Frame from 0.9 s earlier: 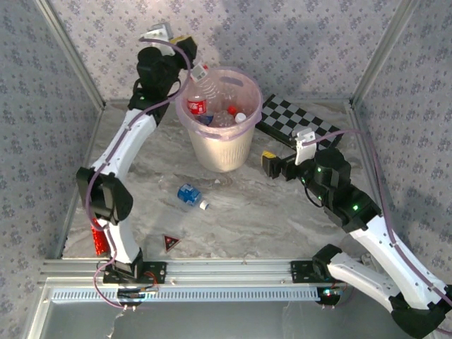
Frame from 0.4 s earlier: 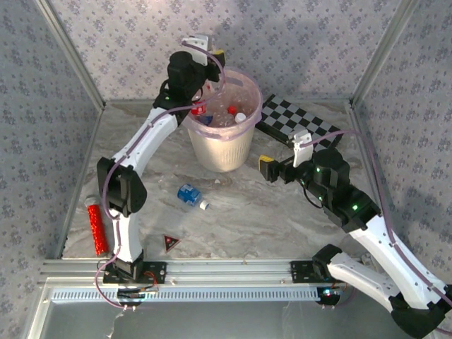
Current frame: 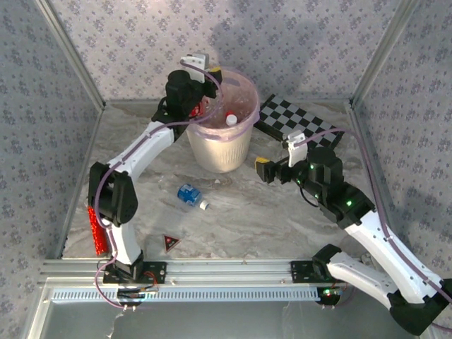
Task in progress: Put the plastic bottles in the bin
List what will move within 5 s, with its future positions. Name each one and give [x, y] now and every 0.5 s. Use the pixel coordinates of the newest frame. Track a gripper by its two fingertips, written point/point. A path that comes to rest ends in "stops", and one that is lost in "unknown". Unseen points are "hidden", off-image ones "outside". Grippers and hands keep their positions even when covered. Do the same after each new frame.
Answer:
cream bin with purple liner: [220, 119] [215, 125] [214, 126] [213, 125] stops
blue-label plastic bottle: [183, 192] [183, 192] [183, 192] [183, 192] [183, 192] [183, 192] hidden hidden hidden [194, 145] [201, 125]
red-label cola bottle: [195, 107] [191, 111] [188, 116] [186, 113] stops
robot's left gripper: [210, 66]/[218, 67] [214, 68]/[223, 70] [215, 80]/[223, 82] [206, 66]/[228, 72] [169, 76]/[193, 77] [113, 140]/[128, 127] [114, 150]/[128, 136] [114, 148]/[128, 135] [116, 141]/[129, 127] [146, 129]/[160, 119] [161, 128]/[176, 120]
robot's right gripper: [259, 157]/[285, 144] [258, 158]/[283, 145] [257, 158]/[283, 145] [257, 158]/[282, 145] [237, 183]/[255, 163] [190, 217]/[199, 195] [168, 202]/[179, 181] [175, 199]/[180, 187] [171, 183]/[177, 172] [209, 133]/[220, 121] [212, 96]/[222, 86]

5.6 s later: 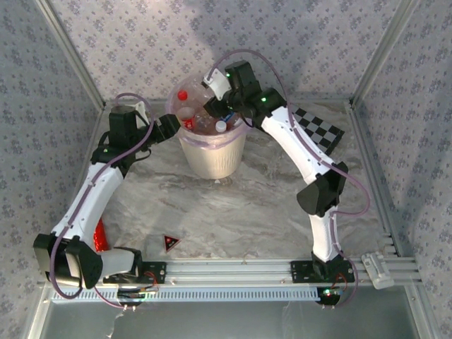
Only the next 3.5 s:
blue-label plastic bottle: [209, 100] [206, 102] [203, 105] [205, 109] stops
robot's left gripper: [161, 128]/[177, 119] [163, 128]/[178, 119] [162, 128]/[178, 119] [144, 127]/[165, 121] [114, 166]/[140, 158] [122, 165]/[147, 160] [124, 165]/[149, 160] [125, 163]/[149, 159]
robot's right gripper: [208, 104]/[216, 94] [204, 108]/[218, 95] [203, 111]/[224, 90] [243, 106]/[270, 89] [312, 152]/[341, 153] [316, 175]/[342, 179] [314, 164]/[339, 168] [306, 163]/[331, 166]

